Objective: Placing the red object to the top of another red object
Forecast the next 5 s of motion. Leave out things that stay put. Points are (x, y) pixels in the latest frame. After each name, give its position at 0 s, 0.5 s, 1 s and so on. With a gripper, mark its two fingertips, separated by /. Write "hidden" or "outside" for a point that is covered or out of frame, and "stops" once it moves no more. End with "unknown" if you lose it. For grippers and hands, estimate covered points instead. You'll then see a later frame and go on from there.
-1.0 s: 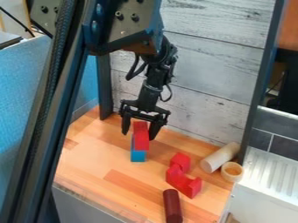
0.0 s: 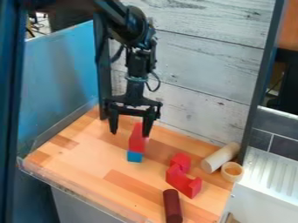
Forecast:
red arch block: (183, 182) (183, 182) (183, 182) (183, 182) (183, 182) (184, 182) (185, 180) (160, 158) (136, 121) (129, 113) (137, 119)
black robot gripper: (114, 134)/(145, 137) (114, 147)/(144, 154) (124, 158)/(152, 169) (136, 160)/(163, 172) (147, 163)/(173, 176) (157, 166)/(181, 178) (166, 172)/(176, 176) (143, 149)/(152, 152) (116, 117)/(127, 117) (110, 109)/(120, 109) (119, 114)/(129, 115)

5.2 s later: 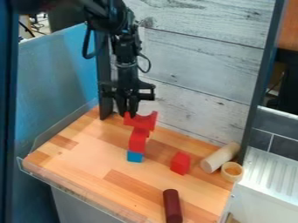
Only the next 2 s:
red arch block: (141, 122) (144, 124) (146, 130) (146, 131) (142, 131)
black robot gripper: (123, 116)/(133, 117) (127, 118)/(136, 119) (129, 124)/(139, 126) (129, 125)/(138, 127) (125, 125)/(135, 126)

